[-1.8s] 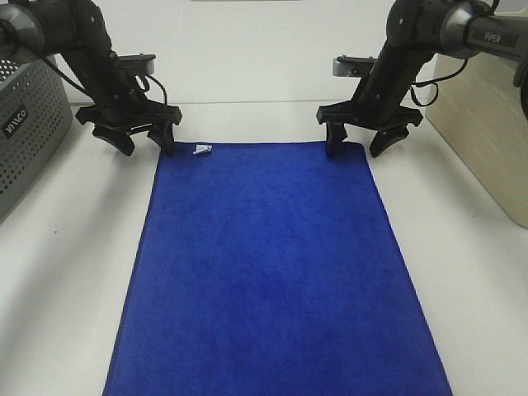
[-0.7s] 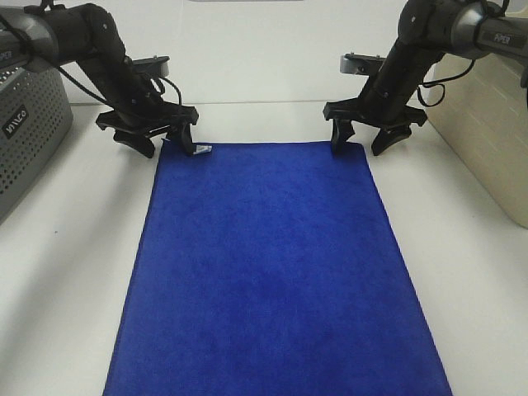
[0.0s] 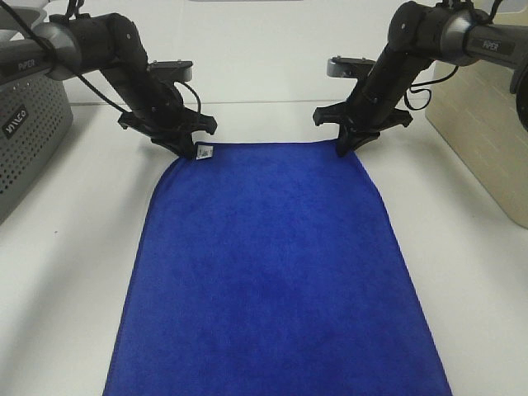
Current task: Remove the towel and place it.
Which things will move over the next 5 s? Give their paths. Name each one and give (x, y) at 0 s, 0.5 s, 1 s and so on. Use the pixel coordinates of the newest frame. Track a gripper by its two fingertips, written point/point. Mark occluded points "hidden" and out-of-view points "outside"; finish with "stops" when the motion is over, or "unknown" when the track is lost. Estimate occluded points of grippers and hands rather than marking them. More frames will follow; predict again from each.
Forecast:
blue towel: (269, 274) (269, 272) (264, 253) (260, 233) (255, 220) (253, 216) stops
left gripper: (189, 158)/(193, 157) (187, 155)/(192, 153) (186, 118)/(191, 116) (186, 80)/(190, 78) (185, 70)/(190, 68) (187, 72)/(192, 69) (187, 85)/(192, 82) (187, 98)/(192, 96) (174, 99)/(183, 96) (163, 101)/(174, 98) (155, 102)/(169, 103)
right gripper: (340, 156)/(344, 156) (339, 153)/(343, 153) (336, 121)/(340, 120) (333, 88)/(337, 87) (324, 70)/(328, 70) (323, 73)/(327, 73) (322, 82)/(326, 82) (320, 90)/(325, 91) (314, 99)/(321, 100) (313, 94)/(323, 98) (315, 88)/(327, 91)

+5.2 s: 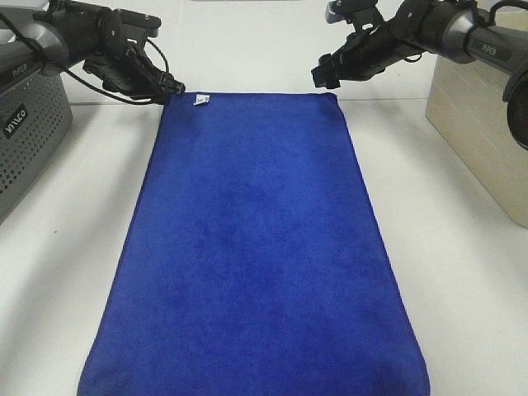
left gripper: (153, 102)/(167, 105) (117, 112)/(155, 121) (117, 64)/(166, 67) outside outside outside outside outside outside outside outside
right gripper: (316, 86)/(329, 88) (319, 88)/(348, 77) (361, 30)/(414, 28) outside outside outside outside outside outside outside outside

